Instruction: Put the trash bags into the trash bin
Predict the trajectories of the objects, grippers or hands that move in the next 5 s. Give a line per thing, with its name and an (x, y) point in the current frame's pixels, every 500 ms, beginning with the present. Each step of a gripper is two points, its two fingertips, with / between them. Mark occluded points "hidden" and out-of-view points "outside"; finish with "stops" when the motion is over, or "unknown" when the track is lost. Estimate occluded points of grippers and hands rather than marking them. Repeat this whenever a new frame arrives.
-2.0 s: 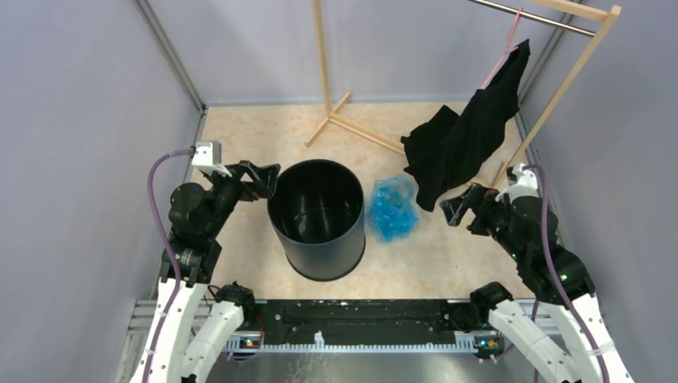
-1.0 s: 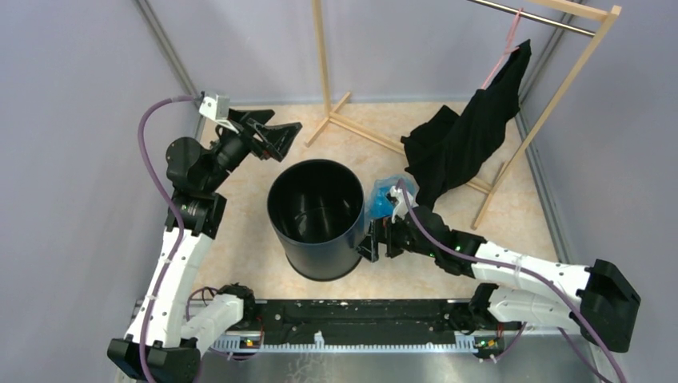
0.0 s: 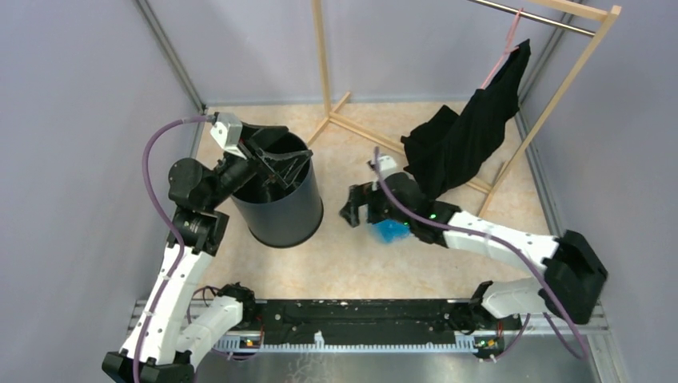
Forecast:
blue plastic trash bag: (392, 210) (393, 213) (378, 223) (374, 237) (373, 248) (375, 248) (377, 250) (378, 248) (371, 201) (360, 221) (362, 219)
robot's left gripper: (288, 127)/(311, 150) (300, 134)/(320, 159) (349, 168)/(357, 192) (369, 235)/(393, 248) (352, 211)/(383, 218) (331, 226)/(359, 229) (339, 233)/(357, 234) (350, 223)/(350, 223) (354, 175)/(354, 175) (363, 202)/(363, 202) (359, 205)/(359, 205)
robot's right gripper: (342, 211)/(367, 203) (384, 219)/(411, 215) (377, 251)/(386, 247) (385, 250)/(401, 245) (397, 246)/(420, 247) (402, 242)/(402, 242) (405, 253)/(405, 253) (406, 254)/(406, 254) (396, 246)/(416, 244) (394, 214)/(415, 207) (391, 199)/(393, 198)

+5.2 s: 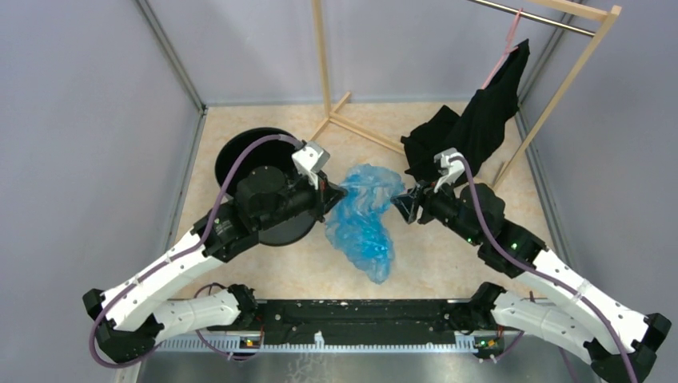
blue plastic trash bag: (363, 219) (361, 182) (359, 229) (366, 241) (364, 254) (361, 258) (358, 257) (362, 248) (370, 202) (372, 174) (359, 180)
robot's left gripper: (348, 190)/(348, 190) (376, 173)/(376, 173) (378, 262)/(378, 262) (362, 255)/(384, 275) (345, 232)/(366, 240) (327, 232)/(348, 236) (319, 240)/(345, 244) (336, 248)/(340, 249) (357, 139)/(357, 139) (328, 209)/(328, 209) (284, 156)/(284, 156)
robot's right gripper: (392, 196)/(406, 190) (420, 203)/(442, 205) (408, 227)/(428, 234) (389, 254)/(401, 256) (378, 256)/(388, 257) (381, 239)/(401, 238) (367, 238)/(368, 237) (375, 241)/(375, 241) (398, 154)/(398, 154) (398, 242)/(398, 242) (412, 185)/(412, 185)

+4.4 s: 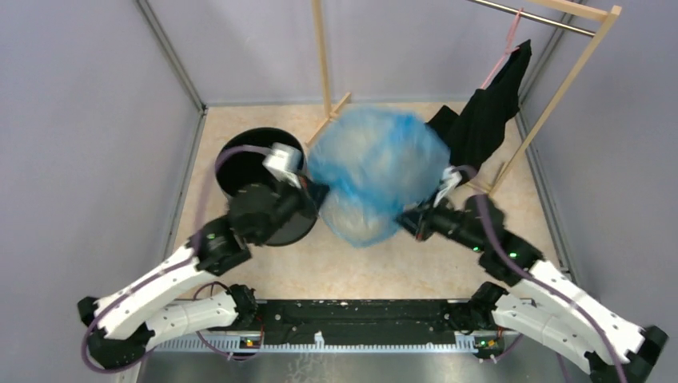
blue plastic trash bag: (375, 172) (362, 179) (348, 185) (341, 195) (343, 211) (360, 219) (346, 230) (328, 241) (356, 233) (384, 226) (410, 230)
robot's left gripper: (332, 182)/(332, 182) (283, 133)/(283, 133) (292, 149)/(292, 149) (303, 180)/(303, 180) (316, 158)/(316, 158) (328, 175)/(328, 175) (351, 181)/(351, 181) (367, 191)/(367, 191) (373, 191)/(373, 191) (309, 165)/(343, 176) (290, 159)/(315, 164)
robot's right gripper: (392, 215)/(392, 215) (427, 160)/(427, 160) (394, 182)/(394, 182) (396, 234)/(396, 234) (389, 226)/(389, 226) (406, 208)/(406, 208) (359, 209)/(359, 209) (351, 218)/(357, 208) (349, 207)/(355, 205) (399, 198)/(399, 198) (414, 204)/(414, 204)

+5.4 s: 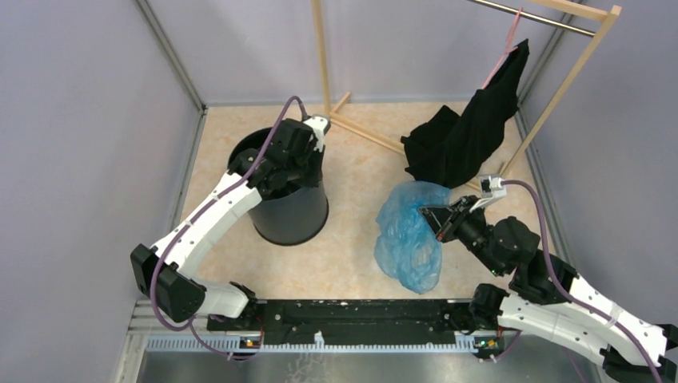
blue plastic trash bag: (410, 235) (419, 232) (430, 228) (400, 190) (354, 181) (346, 176) (369, 163) (364, 175) (360, 180) (354, 180) (355, 179)
dark round trash bin: (280, 186) (314, 190) (338, 195) (345, 197) stops
robot's left gripper: (320, 176)/(322, 177) (361, 201)/(363, 202) (373, 199)/(392, 219) (283, 169)/(311, 194) (239, 184)/(269, 199) (312, 166)/(342, 187) (371, 171)/(378, 177) (348, 174)/(348, 174) (337, 167)/(337, 167) (320, 170)/(320, 170) (312, 181)/(315, 182)
robot's right gripper: (419, 206)/(419, 206) (426, 205)/(426, 205) (444, 200)/(444, 200) (401, 149)/(401, 149) (362, 124)/(362, 124) (364, 142)/(364, 142) (388, 125)/(388, 125) (384, 164)/(419, 155) (392, 177)/(424, 164) (375, 197)/(400, 171) (367, 123)/(367, 123)

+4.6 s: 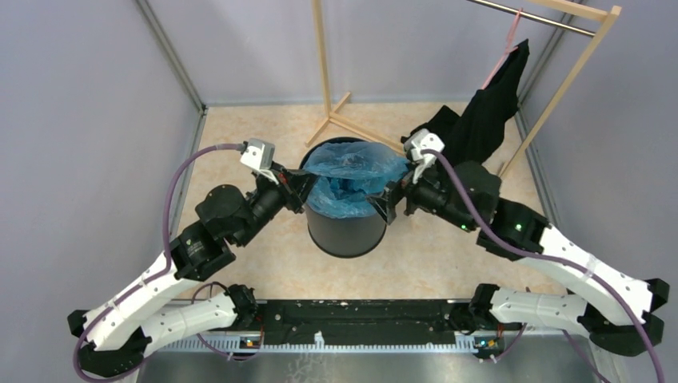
blue plastic trash bag: (353, 180) (355, 178) (357, 177) (355, 177) (348, 169) (347, 168) (352, 159) (349, 173) (349, 170) (349, 176) (349, 176)
robot's left gripper: (320, 171)/(320, 171) (302, 187)/(323, 193) (308, 132)/(345, 146) (326, 130)/(326, 130) (317, 116)/(317, 116) (315, 116)/(315, 116) (308, 137)/(308, 137) (314, 156)/(314, 156) (300, 157)/(310, 156) (291, 148)/(304, 147) (281, 143)/(302, 144)
robot's right gripper: (366, 194)/(391, 169) (368, 115)/(368, 115) (358, 127)/(358, 127) (360, 120)/(369, 113) (369, 164)/(397, 136) (364, 175)/(384, 156) (373, 129)/(373, 129) (366, 139)/(366, 139) (380, 148)/(380, 148) stops

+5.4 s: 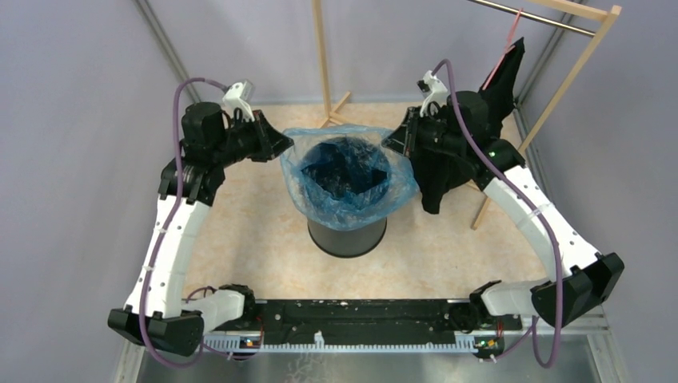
blue plastic trash bag: (347, 176) (351, 166) (349, 176) (347, 177) (347, 178) (347, 178) (346, 181) (346, 187) stops
robot's left gripper: (291, 139)/(292, 139) (304, 136)/(304, 136) (294, 184)/(296, 184) (264, 173)/(290, 171) (276, 186)/(299, 185) (295, 199)/(302, 200) (300, 210)/(300, 210) (300, 228)/(300, 228) (308, 237)/(308, 237) (309, 233)/(309, 233) (310, 232)/(311, 232)
robot's right gripper: (383, 142)/(384, 142) (386, 142)/(386, 142) (392, 164)/(396, 164) (396, 161)/(421, 157) (386, 197)/(408, 192) (380, 204)/(396, 202) (384, 207)/(385, 207) (384, 223)/(386, 223) (385, 229)/(394, 228) (376, 188)/(396, 174) (332, 191)/(358, 177)

